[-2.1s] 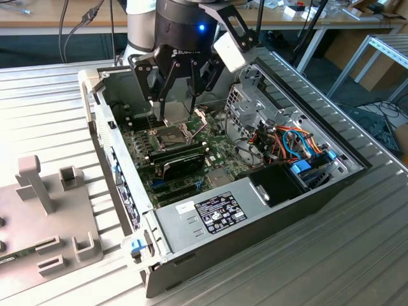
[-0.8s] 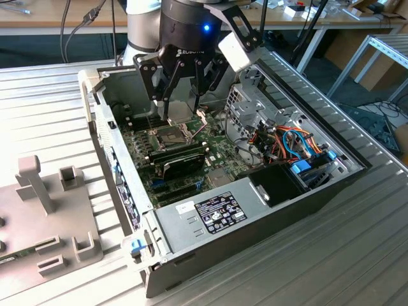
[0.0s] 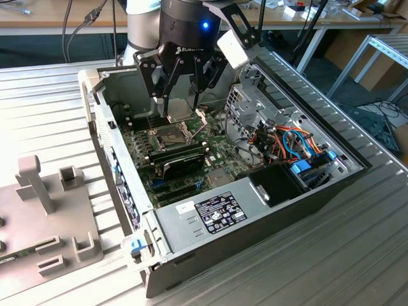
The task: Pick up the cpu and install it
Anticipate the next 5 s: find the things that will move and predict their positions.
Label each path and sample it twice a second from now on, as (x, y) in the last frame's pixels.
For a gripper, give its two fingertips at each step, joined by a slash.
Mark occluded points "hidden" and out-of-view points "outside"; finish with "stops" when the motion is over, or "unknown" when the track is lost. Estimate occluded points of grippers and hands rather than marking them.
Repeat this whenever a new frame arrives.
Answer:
silver square CPU: (179, 110) (179, 109) (178, 108) (178, 108) (177, 107) (181, 107) (185, 107) (189, 107) (194, 106) stops
gripper: (188, 109)/(164, 113) (188, 109)/(164, 113) (188, 109)/(164, 113) (187, 106)/(162, 111) (187, 106)/(162, 111) (188, 106)/(163, 111) (192, 107)/(169, 111) (197, 107)/(175, 111) (201, 106)/(179, 110) stops

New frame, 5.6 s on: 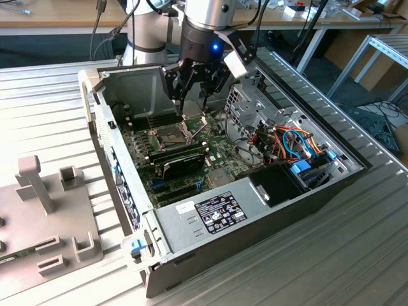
silver square CPU: (192, 109) (190, 109) (187, 109) (185, 110) (183, 109) (180, 109) (178, 109) stops
gripper: (198, 109)/(179, 113) (196, 110)/(177, 113) (193, 110)/(174, 114) (192, 109)/(173, 113) (189, 108)/(171, 112) (187, 109)/(168, 112) stops

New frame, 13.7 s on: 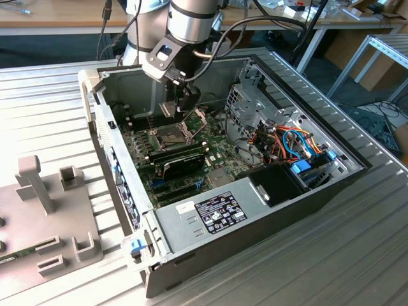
silver square CPU: (171, 108) (171, 110) (171, 111) (171, 113) (171, 115) (171, 118) (171, 121) (171, 122) (171, 124) stops
gripper: (177, 116)/(169, 103) (178, 117)/(169, 104) (178, 117)/(169, 104) (178, 119)/(169, 106) (177, 122)/(169, 109) (176, 126)/(168, 113) (176, 129)/(168, 116) (176, 129)/(168, 116) (176, 130)/(168, 117) (175, 133)/(168, 120) (175, 135)/(168, 122)

